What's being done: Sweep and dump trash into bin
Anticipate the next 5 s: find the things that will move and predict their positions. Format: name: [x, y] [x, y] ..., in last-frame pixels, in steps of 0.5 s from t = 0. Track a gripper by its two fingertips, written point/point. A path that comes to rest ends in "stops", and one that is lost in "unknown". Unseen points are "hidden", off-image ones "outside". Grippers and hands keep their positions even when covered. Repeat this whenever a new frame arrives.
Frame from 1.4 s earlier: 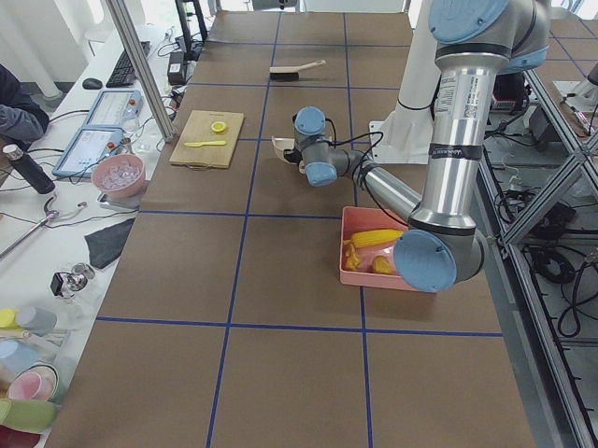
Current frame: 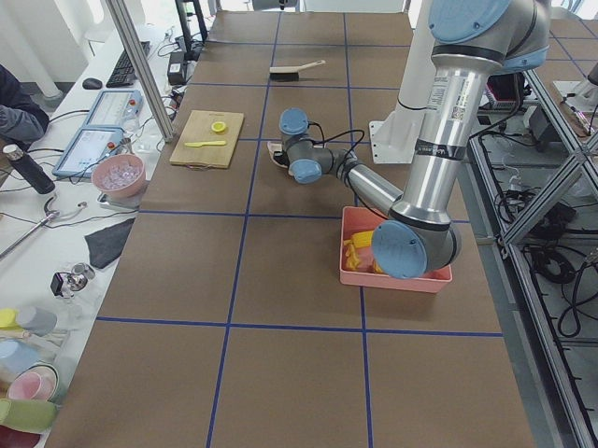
robot's left gripper: [289, 167]/[297, 168] [292, 169]/[301, 169] [293, 170]/[302, 171] [291, 170]/[303, 171] [283, 164]/[306, 166] [257, 175]/[283, 176] [238, 238]/[267, 230] [269, 308]/[283, 279] [286, 322]/[289, 289] [289, 314]/[291, 280] [290, 319]/[291, 285]

